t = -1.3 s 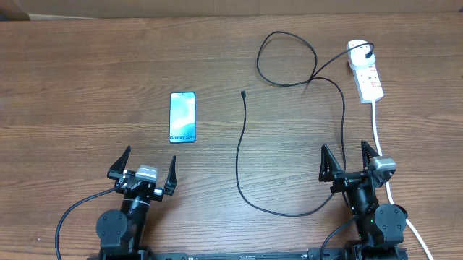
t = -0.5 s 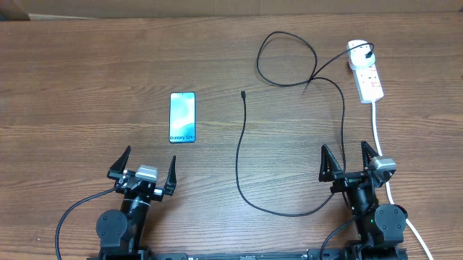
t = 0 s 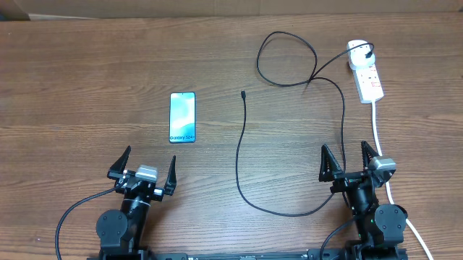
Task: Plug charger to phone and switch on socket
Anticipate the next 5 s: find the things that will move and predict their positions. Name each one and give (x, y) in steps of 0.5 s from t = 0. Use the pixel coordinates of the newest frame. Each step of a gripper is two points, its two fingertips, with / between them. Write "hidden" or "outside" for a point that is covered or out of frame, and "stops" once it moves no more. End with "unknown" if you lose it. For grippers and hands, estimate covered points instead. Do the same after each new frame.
robot's left gripper: (132, 147)/(171, 156) (132, 147)/(171, 156) (132, 147)/(171, 156) (132, 147)/(171, 156) (129, 147)/(169, 154) (118, 137)/(162, 144) (112, 110)/(158, 119) (125, 86)/(167, 95) (145, 104)/(179, 103) (153, 107)/(187, 106) (157, 100)/(190, 99)

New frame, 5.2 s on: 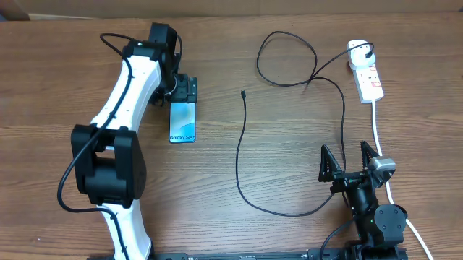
robot's left gripper: (159, 100)/(192, 99) (162, 109)/(194, 110) (166, 112)/(197, 115) (163, 117)/(195, 118) (165, 118)/(196, 116) (166, 118)/(196, 116) (165, 117)/(195, 115) (169, 116)/(191, 114) (169, 116)/(190, 115) (168, 113)/(189, 111) (170, 106)/(191, 102)

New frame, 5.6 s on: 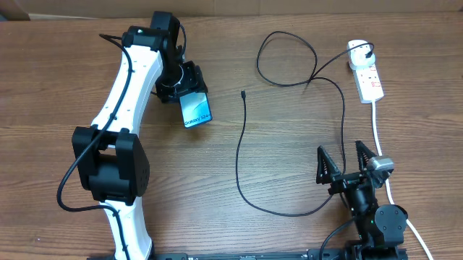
blue-screen smartphone: (193, 103) (198, 101) (203, 104) (210, 106) (226, 100) (224, 96) (221, 92) (218, 92) (215, 103) (222, 109) (226, 113)
robot's left gripper: (182, 99)/(203, 91) (187, 99)/(207, 89) (193, 104)/(212, 91) (205, 114)/(220, 96) (224, 108)/(235, 84) (222, 99)/(229, 74) (223, 97)/(230, 72) (211, 103)/(221, 80) (206, 115)/(218, 94) (211, 118)/(223, 99) (214, 120)/(227, 101)
robot's right gripper: (321, 149)/(355, 142) (311, 155)/(341, 142) (302, 139)/(328, 135) (294, 131)/(319, 136) (293, 132)/(317, 137) (293, 132)/(317, 137) (293, 132)/(317, 137) (280, 126)/(300, 131) (252, 118)/(271, 125) (250, 115)/(265, 123) (241, 118)/(250, 123)

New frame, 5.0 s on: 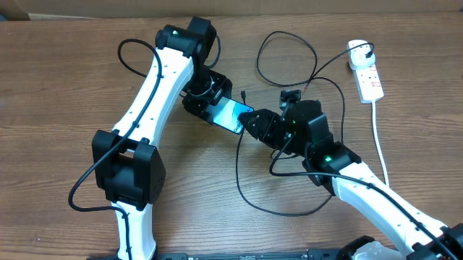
blue-screen smartphone: (226, 113) (229, 118) (229, 118) (227, 117) (227, 117) (224, 120) (219, 126) (226, 115) (234, 100) (244, 87) (254, 75)
robot's left gripper: (214, 120)/(227, 101) (217, 125)/(230, 107) (215, 126)/(229, 107) (212, 122)/(226, 104) (211, 122)/(225, 104) (210, 122)/(224, 104) (217, 112)/(218, 111) (210, 108)/(211, 107) (197, 93)/(207, 81) (217, 93)/(230, 77) (230, 79)/(243, 65)
robot's right gripper: (241, 118)/(250, 123) (237, 119)/(245, 123) (239, 118)/(244, 121) (234, 119)/(239, 122) (231, 116)/(236, 119) (230, 118)/(233, 120) (229, 122)/(230, 122) (232, 120)/(232, 120) (249, 102)/(249, 102) (259, 85)/(259, 85) (266, 77)/(266, 77)

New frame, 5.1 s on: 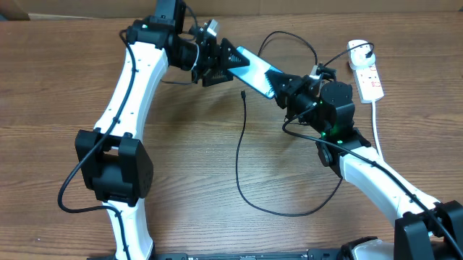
blue-screen smartphone: (256, 72) (261, 62) (263, 61) (260, 55) (257, 50) (256, 50) (256, 58) (243, 71) (223, 87) (211, 97) (190, 90)
robot's left gripper: (235, 74)/(248, 62) (249, 71)/(262, 61) (252, 58)/(263, 47) (252, 47)/(260, 39) (255, 35)/(258, 30) (256, 33)/(257, 31) (260, 39)/(260, 39) (250, 44)/(250, 44) (206, 71)/(206, 70) (217, 84)/(217, 83) (189, 70)/(189, 70)
robot's right gripper: (269, 74)/(269, 74) (272, 67)/(272, 67) (272, 65)/(272, 65) (268, 64)/(268, 64) (262, 64)/(262, 64) (261, 64)/(261, 64) (248, 69)/(248, 77) (243, 69)/(246, 86) (260, 85)/(275, 104) (273, 102)/(305, 112) (257, 121)/(291, 121)

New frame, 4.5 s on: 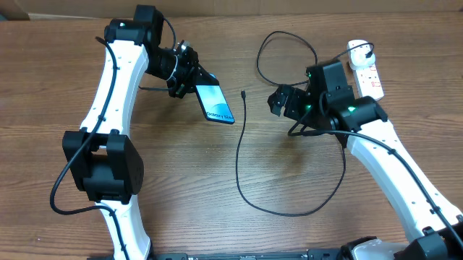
blue-screen smartphone: (212, 97) (192, 91) (171, 84) (172, 85) (174, 86) (174, 86) (174, 87) (174, 87) (174, 86) (173, 81) (173, 76)
robot's left gripper: (216, 84)/(216, 84) (192, 71)/(192, 70) (173, 70)/(173, 70) (174, 72)/(174, 72) (175, 73)/(176, 73) (177, 73)/(177, 73) (177, 73)/(177, 73) (177, 73)/(177, 73) (177, 73)/(177, 73) (176, 65)/(176, 65) (178, 56)/(178, 56)
robot's right gripper: (272, 102)/(304, 113) (259, 122)/(293, 123) (242, 96)/(267, 93) (242, 97)/(252, 95) (243, 98)/(248, 97) (244, 99)/(249, 98) (243, 100)/(250, 99) (246, 101)/(246, 101) (245, 109)/(245, 109) (229, 115)/(229, 115) (233, 115)/(233, 115)

